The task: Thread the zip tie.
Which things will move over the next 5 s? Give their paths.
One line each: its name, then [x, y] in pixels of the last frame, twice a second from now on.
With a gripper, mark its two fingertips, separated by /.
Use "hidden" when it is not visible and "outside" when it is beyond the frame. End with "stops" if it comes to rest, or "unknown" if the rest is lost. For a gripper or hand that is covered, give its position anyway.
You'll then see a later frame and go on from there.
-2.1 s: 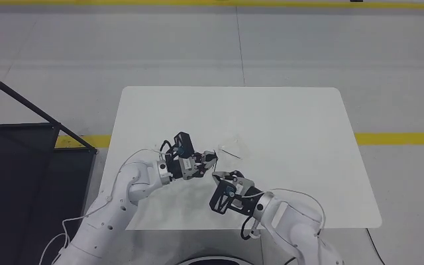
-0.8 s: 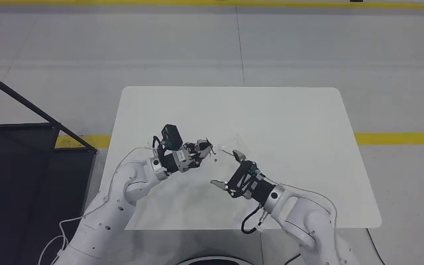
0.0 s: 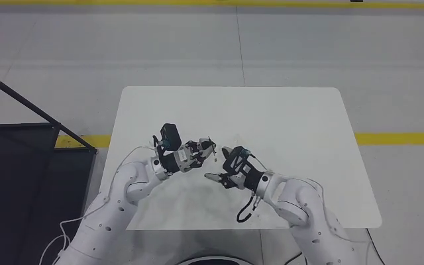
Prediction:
black zip tie: [210, 140] [211, 142] [210, 147] [210, 151] [212, 155] [215, 158] [215, 159] [210, 169] [211, 173] stops
black zip tie: [213, 149] [214, 150] [215, 149] [216, 148] [217, 149] [219, 151] [219, 152] [215, 162] [215, 162] [213, 165] [215, 162]
robot's left gripper: [216, 143]/[216, 143] [216, 144]/[216, 145] [217, 145]/[217, 146] [211, 136]/[220, 154] [201, 131]/[215, 159] [191, 129]/[207, 162] [190, 128]/[207, 162] [199, 134]/[205, 156] [201, 140]/[191, 146] [212, 148]/[198, 151] [214, 154]/[206, 150]
robot's right gripper: [205, 178]/[225, 148] [207, 164]/[218, 150] [212, 157]/[212, 157] [214, 156]/[214, 155] [214, 158]/[215, 157] [211, 169]/[211, 169] [210, 170]/[211, 170] [206, 181]/[206, 180] [209, 185]/[209, 185] stops

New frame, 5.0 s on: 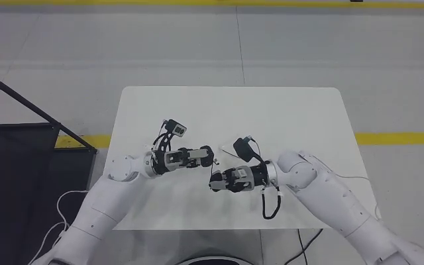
black zip tie: [211, 173] [211, 173] [211, 174] [213, 173] [218, 171] [223, 169] [226, 166] [231, 164] [234, 165] [232, 166] [230, 162]
black zip tie: [215, 162] [215, 161] [218, 162] [220, 160] [203, 147] [205, 150] [212, 160] [217, 170] [213, 177] [211, 177] [213, 148]
robot's left gripper: [214, 154]/[206, 150] [216, 159]/[207, 154] [216, 157]/[212, 154] [213, 155]/[213, 155] [211, 153]/[210, 153] [212, 157]/[212, 157] [215, 168]/[215, 168] [214, 173]/[214, 173] [213, 176]/[213, 176] [213, 177]/[213, 177] [209, 167]/[203, 161]
robot's right gripper: [209, 185]/[209, 184] [209, 184]/[209, 184] [209, 184]/[209, 184] [209, 184]/[209, 183] [213, 178]/[213, 178] [220, 175]/[219, 175] [223, 174]/[223, 174] [228, 171]/[228, 171] [233, 170]/[233, 170] [232, 171]/[232, 171] [230, 175]/[230, 175]

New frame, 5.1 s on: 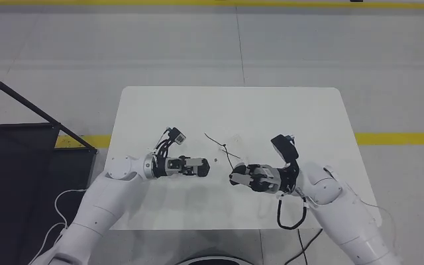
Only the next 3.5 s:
black zip tie: [230, 161] [236, 170] [241, 168] [246, 166] [239, 162] [231, 158] [234, 156] [235, 158]
black zip tie: [214, 140] [224, 151] [235, 149] [247, 148] [244, 144] [234, 140] [236, 137] [236, 137]
robot's left gripper: [208, 167]/[200, 160] [193, 148]/[175, 140] stops
robot's right gripper: [230, 176]/[230, 175] [237, 180]/[237, 180] [240, 177]/[240, 177] [253, 176]/[253, 176] [252, 166]/[252, 165] [243, 159]/[243, 159] [242, 163]/[247, 153] [238, 168]/[253, 148]

